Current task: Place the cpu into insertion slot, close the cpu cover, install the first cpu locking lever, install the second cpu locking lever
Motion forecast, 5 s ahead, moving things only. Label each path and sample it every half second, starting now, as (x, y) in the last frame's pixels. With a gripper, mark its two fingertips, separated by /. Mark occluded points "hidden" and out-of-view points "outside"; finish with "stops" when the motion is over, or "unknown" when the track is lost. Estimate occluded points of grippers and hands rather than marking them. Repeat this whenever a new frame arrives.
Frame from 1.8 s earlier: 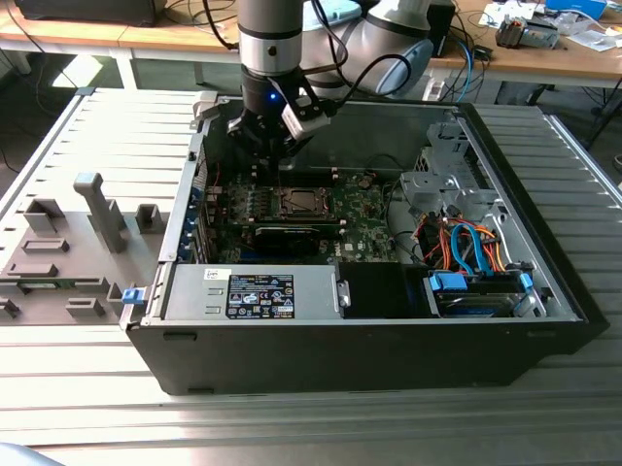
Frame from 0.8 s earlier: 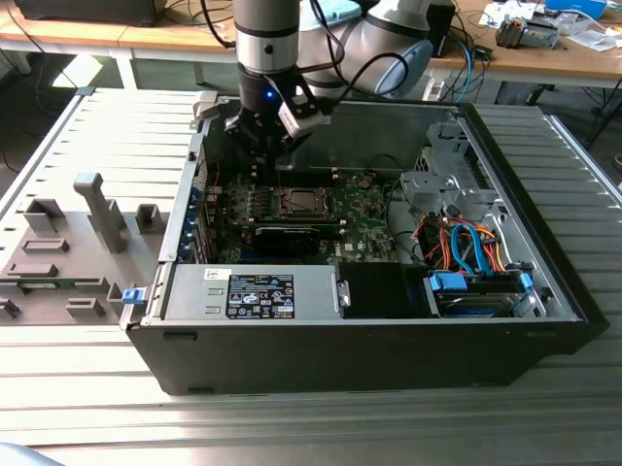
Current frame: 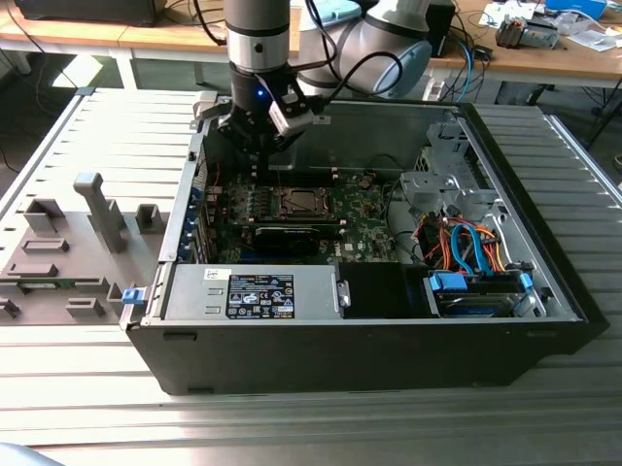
gripper: (265, 172)/(265, 172) (263, 171)/(262, 171) (262, 168)/(262, 169) (262, 166)/(261, 166) (262, 165)/(262, 165) (265, 165)/(265, 165) (270, 164)/(270, 164) (273, 164)/(273, 164) (275, 164)/(275, 164) stops

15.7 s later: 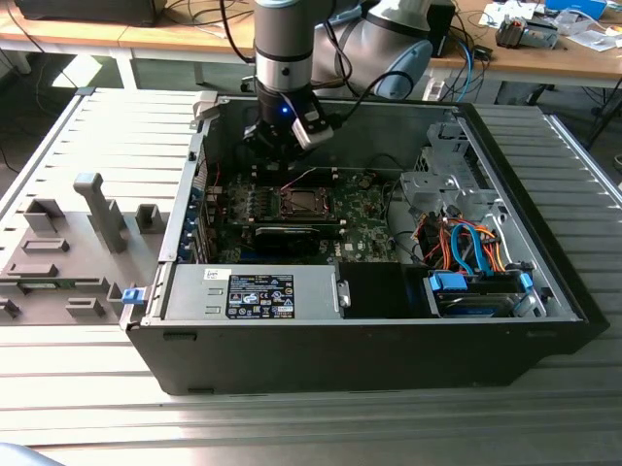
gripper: (285, 177)/(284, 177) (286, 178)/(285, 178) (287, 178)/(286, 178) (287, 178)/(287, 178) (288, 179)/(288, 179) (289, 179)/(289, 179) (290, 180)/(290, 180) (291, 181)/(290, 181) (292, 182)/(291, 182) (294, 184)/(294, 184) (297, 185)/(297, 185)

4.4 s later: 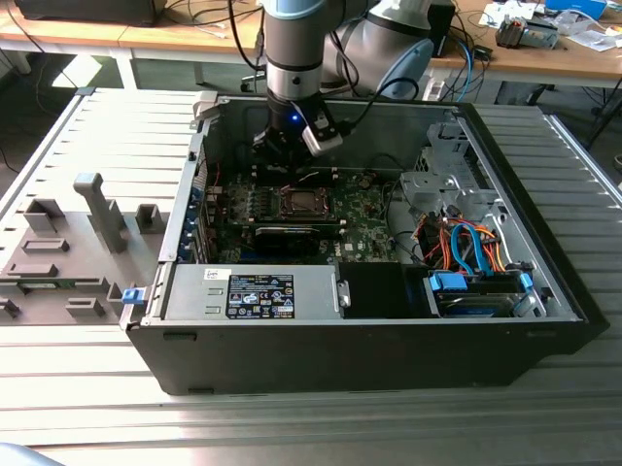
gripper: (293, 183)/(292, 183) (297, 185)/(296, 185) (301, 186)/(301, 186) (305, 187)/(305, 187) (309, 187)/(308, 187) (311, 187)/(311, 187) (314, 188)/(314, 188) (317, 188)/(317, 188) (319, 188)/(319, 188) (316, 188)/(316, 188) (310, 188)/(309, 188)

